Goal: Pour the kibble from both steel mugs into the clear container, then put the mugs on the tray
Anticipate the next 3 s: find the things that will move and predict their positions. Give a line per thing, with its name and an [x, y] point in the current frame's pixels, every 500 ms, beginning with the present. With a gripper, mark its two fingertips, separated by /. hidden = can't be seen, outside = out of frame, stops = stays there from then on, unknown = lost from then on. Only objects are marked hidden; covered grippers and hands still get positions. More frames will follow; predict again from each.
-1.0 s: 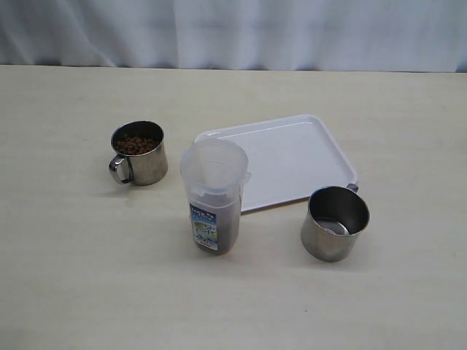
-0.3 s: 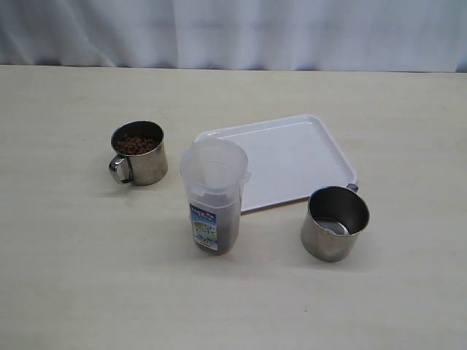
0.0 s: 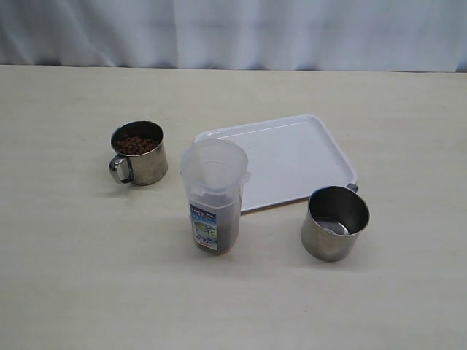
robot's left gripper: outside [3, 143]/[3, 143] [72, 158]/[72, 158] [86, 160]/[100, 181] [116, 144]/[133, 171] [141, 144]/[155, 168] [156, 138]/[169, 163]

